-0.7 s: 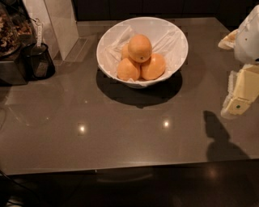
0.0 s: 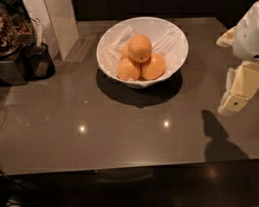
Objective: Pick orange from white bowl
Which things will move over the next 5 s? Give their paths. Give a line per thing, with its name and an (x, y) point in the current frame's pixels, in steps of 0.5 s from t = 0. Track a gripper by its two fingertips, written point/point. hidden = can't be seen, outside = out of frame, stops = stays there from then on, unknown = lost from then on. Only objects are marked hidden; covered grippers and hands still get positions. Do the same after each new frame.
robot gripper: (222, 112)/(217, 43) (204, 94)/(198, 28) (186, 77)/(178, 13) (173, 64)/(164, 3) (170, 57)/(167, 0) (162, 54)/(159, 1) (153, 57)/(150, 11) (145, 62)/(143, 22) (140, 65)/(137, 29) (136, 62)/(134, 36) (135, 60)/(134, 38)

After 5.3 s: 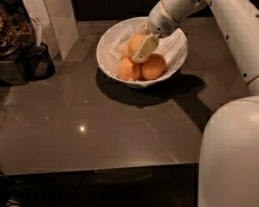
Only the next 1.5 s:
orange: (140, 48) (139, 43) (145, 40) (149, 40)
robot gripper: (135, 60)/(134, 38) (135, 57)/(134, 33) (140, 56)/(139, 29) (143, 58)/(142, 28)

